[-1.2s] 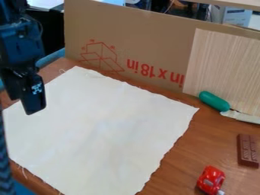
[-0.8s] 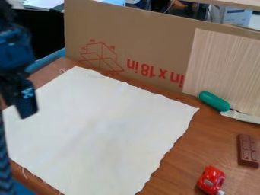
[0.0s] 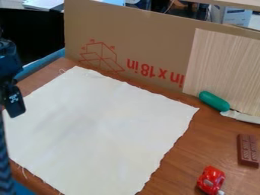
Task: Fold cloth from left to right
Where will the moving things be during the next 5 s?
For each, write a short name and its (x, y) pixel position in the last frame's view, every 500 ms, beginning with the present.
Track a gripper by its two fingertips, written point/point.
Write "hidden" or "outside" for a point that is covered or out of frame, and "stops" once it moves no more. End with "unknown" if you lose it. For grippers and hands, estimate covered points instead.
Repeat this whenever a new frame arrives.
white cloth: (93, 130) (93, 130) (93, 130) (93, 130) (93, 130) (93, 129) (89, 126) (85, 124) (84, 130) (89, 135) (101, 140)
black robot gripper: (0, 106)/(17, 115) (9, 90)/(24, 99) (12, 90)/(27, 98) (14, 93)/(30, 102) (19, 99)/(35, 107) (20, 97)/(34, 105) (23, 96)/(32, 102) (26, 96)/(30, 98) (25, 101)/(29, 103) (49, 95)/(54, 96) (89, 104)/(94, 106)

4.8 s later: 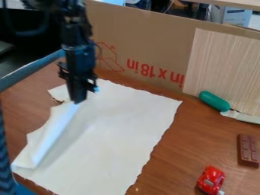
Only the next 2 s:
white cloth: (97, 138) (105, 143) (111, 144) (112, 146) (113, 148)
black robot gripper: (75, 100)/(80, 102) (110, 111)/(116, 113) (130, 115)/(137, 118) (126, 120)/(138, 124) (122, 125)/(138, 130)

